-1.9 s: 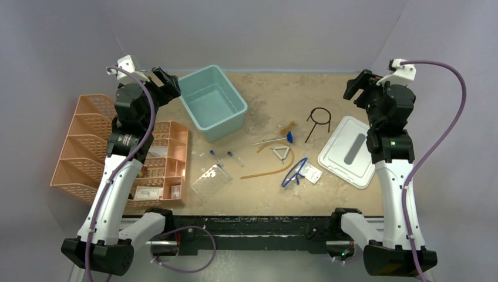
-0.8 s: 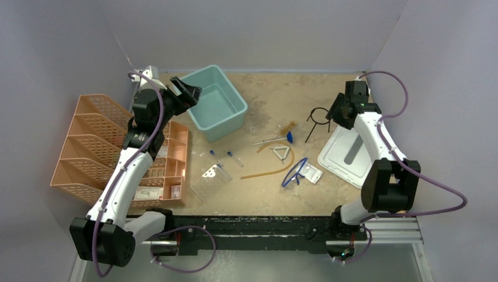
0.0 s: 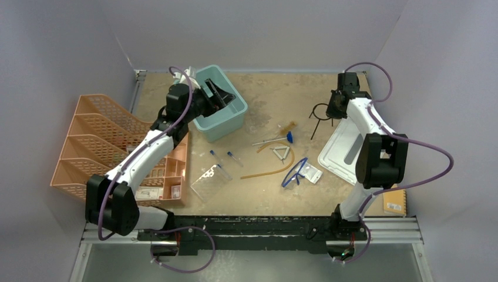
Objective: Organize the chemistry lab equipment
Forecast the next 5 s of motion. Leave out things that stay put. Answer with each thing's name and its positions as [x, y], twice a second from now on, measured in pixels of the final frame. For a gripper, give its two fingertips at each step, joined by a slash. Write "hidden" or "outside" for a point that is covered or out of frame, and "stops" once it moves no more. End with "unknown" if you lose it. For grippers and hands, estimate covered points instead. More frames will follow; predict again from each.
black wire tripod stand: [323, 118] [325, 101] [309, 100] [297, 99] [288, 100] [282, 99] [233, 76] [207, 78] [207, 89] stops
robot's left gripper: [222, 104]/[235, 96] [264, 105]/[275, 98] [289, 89]/[304, 88] [277, 96]/[293, 97] [275, 94]/[283, 95] [273, 95]/[275, 95] [238, 77]/[240, 77] [189, 74]/[191, 73] [198, 88]/[200, 88] [200, 93]/[202, 93] [196, 87]/[205, 84]
robot's right gripper: [330, 116]/[331, 116] [334, 102]/[335, 102] [321, 97]/[321, 97] [305, 92]/[305, 92] [294, 95]/[295, 95] [285, 94]/[292, 93] [290, 74]/[305, 75] [286, 79]/[301, 80] [286, 81]/[300, 82] stops

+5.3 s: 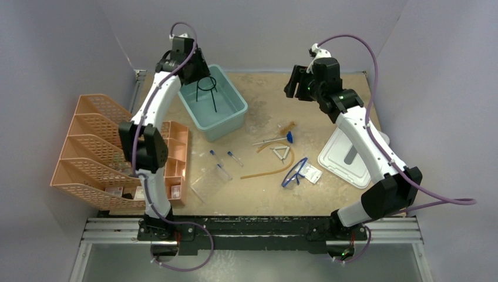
robot's left gripper: [198, 79]/[210, 74] [229, 103]/[249, 105] [243, 126]/[262, 125] [246, 126]/[264, 124] [248, 123]/[264, 122] [252, 120]/[264, 120] [257, 113]/[271, 113] [231, 87]/[246, 86] [213, 95]/[226, 94] [218, 108]/[230, 108] [216, 106]/[233, 106]
robot's right gripper: [286, 89]/[301, 90] [303, 108]/[319, 115] [309, 121]/[322, 132] [310, 120]/[324, 131] [313, 122]/[327, 133] [314, 123]/[328, 134] [314, 123]/[328, 134] [313, 123]/[327, 134] [309, 116]/[322, 127] [305, 113]/[318, 122] [305, 113]/[319, 122]

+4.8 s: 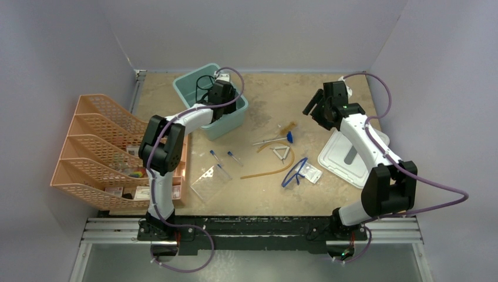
black wire tripod stand: [205, 90] [205, 90] [206, 91] [207, 93] [212, 101] stops
teal plastic bin: [212, 101] [212, 101] [212, 101] [214, 104] [221, 111] stops
clear glass beaker: hidden [226, 111] [226, 111] hidden hidden [235, 121] [235, 121] [235, 121] [235, 121] hidden hidden
robot's left gripper: [218, 107]/[232, 107] [213, 92]/[232, 89] [226, 104]/[244, 104] [239, 117]/[252, 118] [247, 123]/[260, 124] [231, 108]/[247, 109] [228, 113]/[244, 113] [228, 113]/[244, 112] [238, 116]/[253, 113] [264, 132]/[276, 132] [270, 134]/[277, 135]
robot's right gripper: [305, 113]/[319, 122] [307, 111]/[320, 120] [306, 112]/[321, 120] [305, 113]/[319, 121] [301, 120]/[314, 125] [289, 132]/[298, 134] [286, 133]/[294, 134] [287, 134]/[288, 134] [287, 132]/[287, 132] [282, 124]/[282, 124] [282, 114]/[282, 114]

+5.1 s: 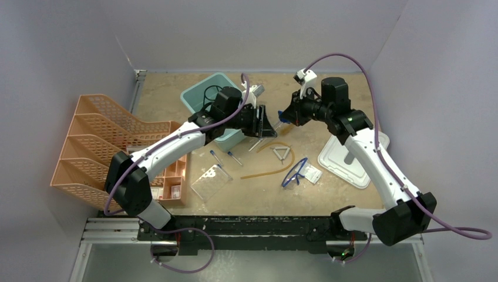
graduated cylinder with blue base: [268, 132] [258, 119] [225, 101] hidden [209, 124] stops
robot's left gripper: [270, 134]/[277, 135] [264, 126]/[267, 127] [216, 102]/[221, 100] [205, 113]/[209, 111] [205, 118]/[209, 116] [204, 119]/[208, 117] [203, 119]/[210, 115] [199, 101]/[208, 96] [200, 102]/[213, 97] [196, 111]/[210, 108] [193, 109]/[208, 106]
robot's right gripper: [282, 114]/[282, 114] [277, 108]/[289, 104] [287, 94]/[302, 93] [287, 95]/[303, 94] [287, 96]/[303, 95] [287, 97]/[303, 96] [288, 98]/[305, 97] [291, 104]/[302, 106] [275, 134]/[281, 136] stops

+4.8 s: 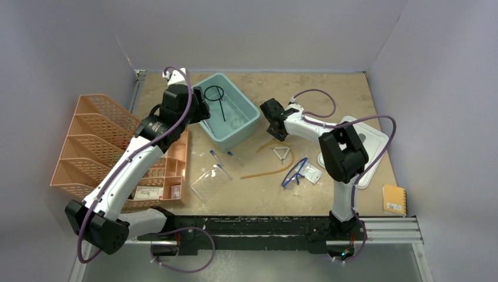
brown test tube brush: [281, 133] [281, 133] [284, 114] [261, 74] [223, 86] [203, 101] [207, 109] [215, 120] stops
robot's left gripper: [193, 110]/[208, 107] [193, 110]/[208, 107] [191, 109]/[206, 106] [170, 93]/[186, 87] [142, 86]/[158, 76] [142, 89]/[159, 79] [146, 89]/[163, 79] [150, 88]/[166, 79] [158, 90]/[175, 82] [162, 90]/[179, 82] [164, 91]/[180, 83]
robot's right gripper: [275, 133]/[280, 136] [280, 135]/[280, 135] [285, 112]/[285, 112] [265, 76]/[265, 76] [213, 88]/[213, 88] [206, 109]/[206, 109] [210, 120]/[211, 120] [208, 112]/[214, 110] [263, 99]/[275, 96] [269, 132]/[277, 126] [273, 136]/[277, 132]

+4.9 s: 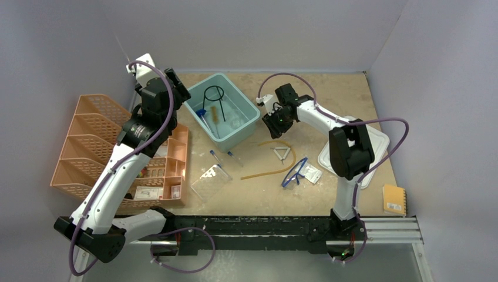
clear glass funnel: [282, 132] [282, 132] [282, 132] [282, 132] [282, 132] [282, 132] [284, 125] [276, 113] [260, 97] [255, 93] [254, 96]
robot's left gripper: [164, 91]/[180, 83] [164, 91]/[180, 83] [164, 91]/[180, 83] [164, 92]/[180, 84] [164, 92]/[180, 84] [164, 92]/[180, 84] [165, 93]/[181, 85] [189, 98]/[208, 91] [240, 101]/[251, 96] [254, 93]/[261, 89] [253, 87]/[257, 84]
robot's right gripper: [273, 137]/[278, 132] [275, 138]/[279, 134] [279, 140]/[283, 136] [282, 141]/[284, 139] [281, 139]/[283, 137] [282, 137]/[282, 137] [282, 130]/[282, 130] [278, 112]/[278, 112] [259, 99]/[259, 99] [255, 97]/[255, 97] [252, 101]/[252, 101]

